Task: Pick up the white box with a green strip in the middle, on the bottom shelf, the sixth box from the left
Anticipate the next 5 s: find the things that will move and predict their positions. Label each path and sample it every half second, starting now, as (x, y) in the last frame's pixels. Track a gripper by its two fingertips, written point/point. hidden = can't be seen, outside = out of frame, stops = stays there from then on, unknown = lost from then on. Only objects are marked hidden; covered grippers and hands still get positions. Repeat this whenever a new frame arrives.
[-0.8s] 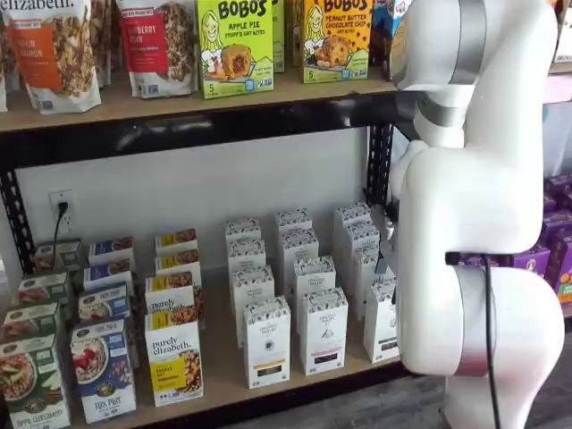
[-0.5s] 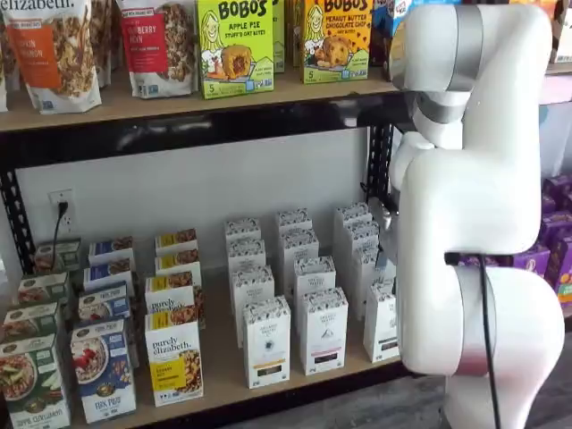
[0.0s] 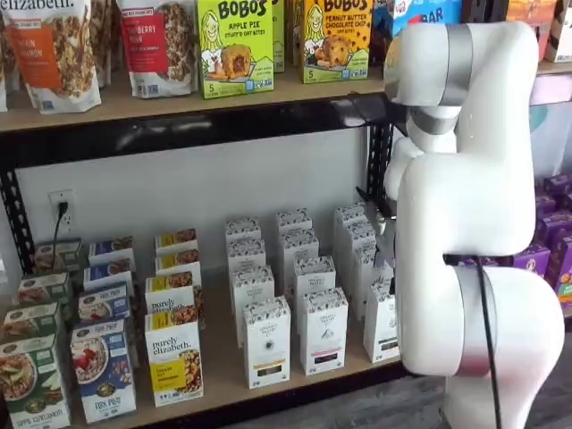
white box with green strip: (387, 320) (387, 320) (387, 320) (387, 320) (387, 320) (389, 320) (391, 321) (394, 327) (396, 335) (396, 334) (391, 320)
robot gripper: (397, 294)/(390, 274) (394, 299)/(387, 280) (392, 307)/(386, 288) (391, 312)/(385, 294) (390, 313)/(386, 299) (391, 312)/(387, 299) (392, 310)/(389, 298) (394, 315)/(390, 302) (396, 322)/(392, 308) (397, 320)/(392, 306) (394, 304)/(389, 290)

